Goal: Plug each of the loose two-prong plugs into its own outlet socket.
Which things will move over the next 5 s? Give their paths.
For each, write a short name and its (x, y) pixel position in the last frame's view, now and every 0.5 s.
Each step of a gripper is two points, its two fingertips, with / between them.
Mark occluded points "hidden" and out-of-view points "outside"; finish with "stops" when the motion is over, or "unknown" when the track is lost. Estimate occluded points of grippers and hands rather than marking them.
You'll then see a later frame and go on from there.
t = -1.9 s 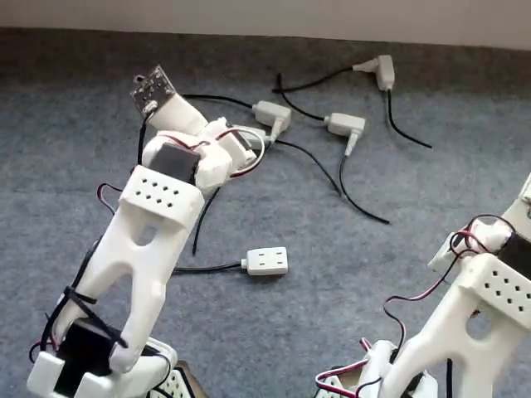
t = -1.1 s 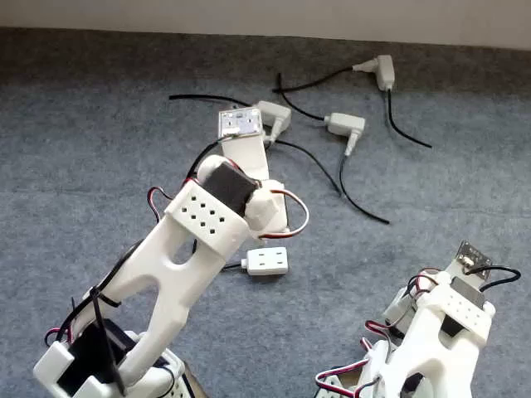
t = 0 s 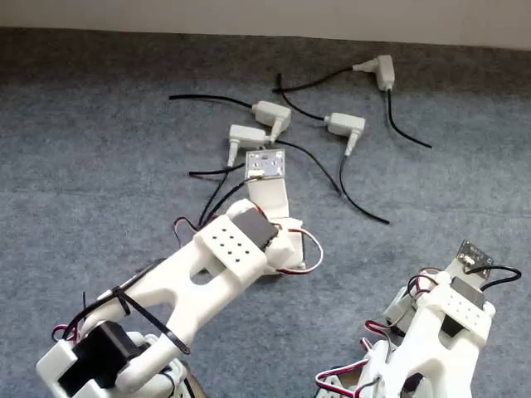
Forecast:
white outlet socket with black cord: (267, 261) (267, 261) (267, 261) (267, 261) (263, 261) (239, 262) (224, 262) stops
left gripper: (270, 259)/(283, 258) (270, 259)/(283, 258) (267, 258)/(280, 257) (267, 260)/(280, 258) (262, 260)/(276, 258) (242, 260)/(255, 259) (228, 259)/(242, 259) (226, 240)/(254, 242) (228, 186)/(290, 187) (211, 107)/(289, 105) (105, 156)/(188, 138)
right gripper: (410, 305)/(419, 312) (410, 305)/(419, 312) (410, 305)/(419, 312) (410, 305)/(419, 312) (410, 305)/(419, 312) (410, 305)/(419, 312) (410, 305)/(419, 312) (410, 305)/(419, 312) (410, 305)/(419, 312) (411, 304)/(420, 311) (420, 289)/(430, 296)

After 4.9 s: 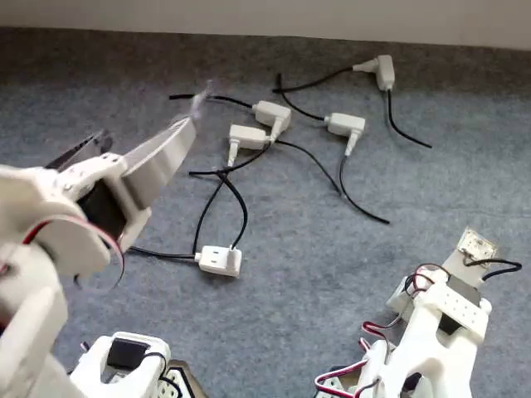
left gripper: (108, 133)/(194, 115) (100, 224)/(173, 209) (125, 218)/(191, 212) (142, 227)/(200, 222) (149, 224)/(204, 221) (150, 223)/(205, 219) (150, 222)/(205, 219) (149, 223)/(203, 221) (146, 227)/(198, 228) (143, 230)/(192, 234) (147, 228)/(198, 228)
right gripper: (414, 300)/(423, 307) (429, 253)/(440, 258) (374, 240)/(389, 236) (286, 277)/(298, 250) (239, 281)/(247, 247) (223, 278)/(231, 249) (216, 277)/(223, 252) (210, 276)/(216, 251) (197, 273)/(203, 248) (184, 270)/(190, 245) (204, 255)/(213, 232)

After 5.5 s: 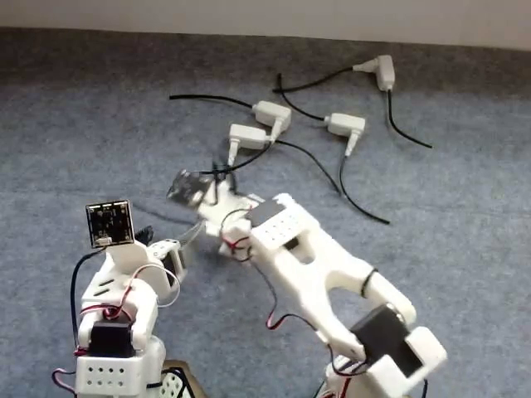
left gripper: (151, 226)/(203, 222) (151, 225)/(204, 221) (151, 224)/(204, 220) (151, 223)/(204, 219) (151, 223)/(204, 219) (146, 221)/(201, 217) (137, 217)/(197, 214) (129, 214)/(192, 210) (108, 236)/(183, 242) (122, 243)/(191, 250) (140, 264)/(201, 271)
right gripper: (223, 240)/(236, 218) (264, 200)/(277, 179) (306, 160)/(319, 139) (347, 120)/(361, 99) (381, 107)/(402, 84) (422, 90)/(442, 71) (469, 71)/(483, 60) (516, 52)/(523, 49) (527, 238)/(529, 241) (431, 228)/(442, 229) (380, 236)/(401, 238)

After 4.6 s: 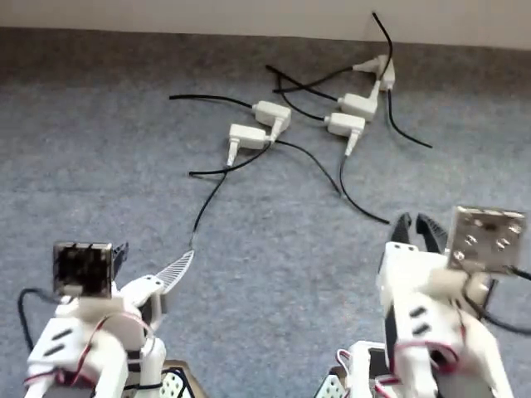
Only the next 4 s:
left gripper: (127, 243)/(193, 250) (143, 270)/(203, 276) (150, 281)/(194, 286) (151, 282)/(174, 285) (152, 282)/(166, 284) stops
right gripper: (407, 213)/(420, 214) (374, 242)/(396, 244) (359, 260)/(384, 262) (357, 271)/(379, 271) (356, 276)/(377, 275) stops

